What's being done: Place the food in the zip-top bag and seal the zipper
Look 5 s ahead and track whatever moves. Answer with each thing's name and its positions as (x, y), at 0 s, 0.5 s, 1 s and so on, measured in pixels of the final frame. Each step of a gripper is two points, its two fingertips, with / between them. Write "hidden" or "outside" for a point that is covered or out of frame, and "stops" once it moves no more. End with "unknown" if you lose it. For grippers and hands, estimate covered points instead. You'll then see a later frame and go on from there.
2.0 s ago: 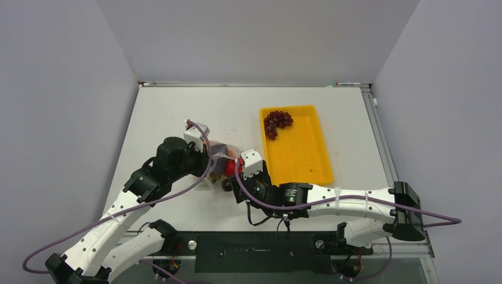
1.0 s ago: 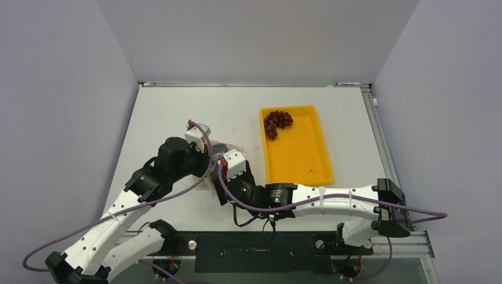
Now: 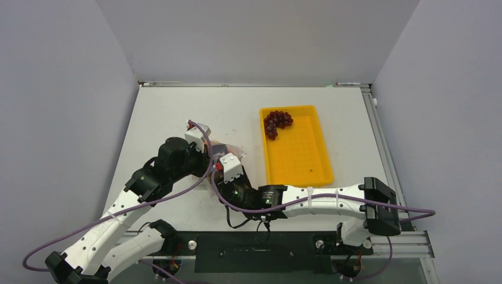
robot's left gripper: (212, 161)/(213, 161) (212, 160)/(213, 161) (213, 161)/(214, 161) (218, 161)/(219, 161) (223, 156)/(224, 156) (226, 148)/(227, 148) (228, 155)/(229, 155) (227, 154)/(228, 154) (220, 149)/(220, 149) (211, 141)/(211, 141) (211, 141)/(212, 141)
robot's right gripper: (223, 187)/(234, 181) (231, 174)/(243, 168) (230, 162)/(241, 156) (231, 153)/(242, 148) (229, 151)/(239, 145) (230, 148)/(241, 142) (232, 147)/(242, 142) (226, 150)/(244, 141) (237, 131)/(259, 121) (270, 120)/(297, 116) (276, 125)/(300, 127)

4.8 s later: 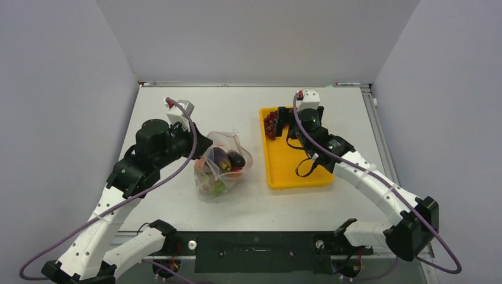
bunch of dark red grapes: (277, 123) (277, 123) (276, 122) (276, 120) (275, 118) (277, 119) (283, 125) (290, 123) (295, 120) (280, 128) (258, 142)
robot's right gripper: (278, 123)/(303, 122) (272, 128)/(293, 132) (269, 116)/(289, 123) (266, 117)/(284, 126) (269, 115)/(279, 121) (276, 119)/(278, 120) (282, 122)/(284, 124) (291, 118)/(293, 120) (296, 114)/(299, 114) (285, 121)/(287, 120) (260, 135)/(262, 133)

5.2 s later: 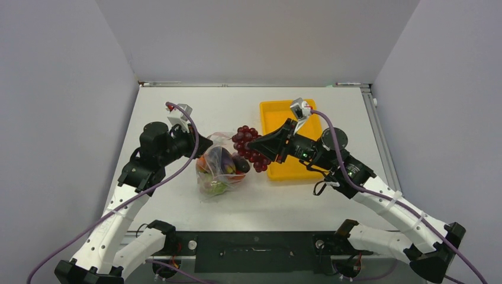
clear zip-top bag of toy produce: (222, 164) (222, 164) (222, 164) (221, 164) (220, 165) (219, 165) (219, 166) (219, 166) (219, 166) (221, 166) (231, 169)
bunch of dark red grapes: (251, 147) (230, 160) (226, 158) (228, 158) (231, 161) (234, 165) (234, 166) (234, 166) (234, 165) (236, 164) (240, 168)
robot's left gripper: (211, 141)/(212, 141) (212, 141)/(212, 141) (212, 141)/(213, 141) (212, 141)/(213, 141) (213, 142)/(213, 142) (213, 142)/(214, 142) (213, 142)/(214, 142) (213, 142)/(214, 142) (213, 142)/(214, 142) (218, 147)/(219, 147) (222, 161)/(223, 162)
robot's right gripper: (250, 144)/(251, 142) (228, 158)/(230, 155) (222, 155)/(225, 153) (223, 153)/(227, 150) (221, 152)/(232, 144) (222, 155)/(234, 146) (241, 159)/(253, 152) (243, 165)/(253, 161) (245, 166)/(252, 163) (249, 166)/(252, 165) (256, 161)/(258, 160)

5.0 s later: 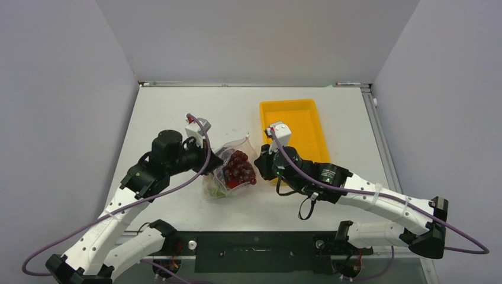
clear zip-top bag of toy produce: (229, 169) (241, 173) (240, 176) (239, 177) (237, 176) (233, 168) (233, 158) (237, 173) (231, 174) (232, 181) (236, 185)
bunch of dark red grapes: (239, 168) (243, 171) (245, 179) (242, 180) (239, 180) (234, 173) (232, 165) (236, 179) (226, 181) (228, 185) (232, 192)
robot's left gripper: (222, 161)/(223, 161) (218, 160)/(219, 160) (225, 176)/(226, 177) (218, 156)/(218, 157) (226, 163)/(227, 163) (222, 154)/(223, 154) (221, 140)/(222, 140) (227, 161)/(228, 162) (227, 151)/(228, 151) (228, 161)/(229, 161) (234, 170)/(234, 170)
robot's right gripper: (255, 162)/(258, 161) (254, 147)/(257, 146) (251, 167)/(253, 165) (247, 146)/(249, 144) (247, 158)/(249, 157) (247, 151)/(249, 149) (241, 150)/(244, 149) (244, 164)/(246, 163) (234, 168)/(236, 167) (238, 172)/(241, 171) (238, 172)/(252, 165)

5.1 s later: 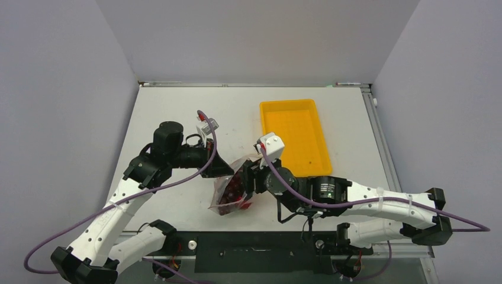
clear zip-top bag of toy produce: (236, 186) (238, 191) (235, 202) (234, 205) (234, 206) (233, 205) (232, 204) (230, 203) (234, 207) stops
bunch of dark red grapes: (233, 193) (237, 196) (231, 205) (229, 208) (230, 209) (229, 208) (228, 207) stops
robot's left gripper: (234, 171)/(234, 171) (232, 177)/(232, 177) (227, 185)/(228, 186) (227, 188)/(227, 189) (227, 188)/(227, 189) (227, 189)/(227, 189) (227, 188)/(227, 188) (219, 178)/(223, 186) (217, 159)/(225, 184) (237, 169)/(240, 191) (249, 182)/(250, 205)
robot's right gripper: (240, 172)/(254, 164) (255, 174)/(274, 156) (259, 197)/(266, 170) (260, 215)/(260, 190) (257, 209)/(257, 193) (258, 202)/(258, 195) (258, 199)/(258, 196) (256, 197)/(256, 194) (251, 199)/(252, 196) (250, 199)/(251, 196) (250, 195)/(251, 192)

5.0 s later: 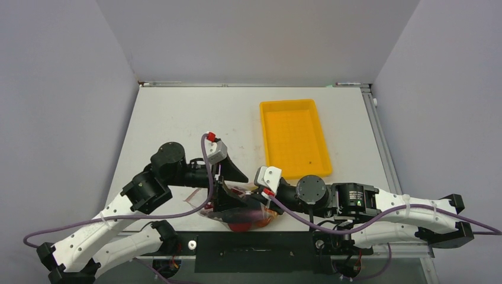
clear zip-top bag of toy produce: (235, 208) (237, 209) (239, 209) (237, 212) (235, 216) (235, 218) (235, 220) stops
bunch of dark red grapes: (224, 206) (226, 207) (227, 208) (226, 211) (224, 214) (224, 216) (224, 218) (224, 219) stops
robot's left gripper: (249, 180)/(249, 203) (243, 182)/(247, 203) (240, 185)/(244, 195) (239, 191)/(240, 192) (238, 197)/(238, 198) (238, 201)/(238, 202) (238, 202)/(238, 203) (237, 203)/(237, 204) (238, 199)/(238, 207) (242, 189)/(242, 208) (244, 192)/(244, 202)
robot's right gripper: (250, 195)/(251, 192) (252, 192)/(253, 189) (249, 191)/(250, 188) (247, 190)/(250, 183) (243, 205)/(250, 182) (240, 202)/(242, 194) (240, 200)/(241, 192) (238, 201)/(238, 198) stops

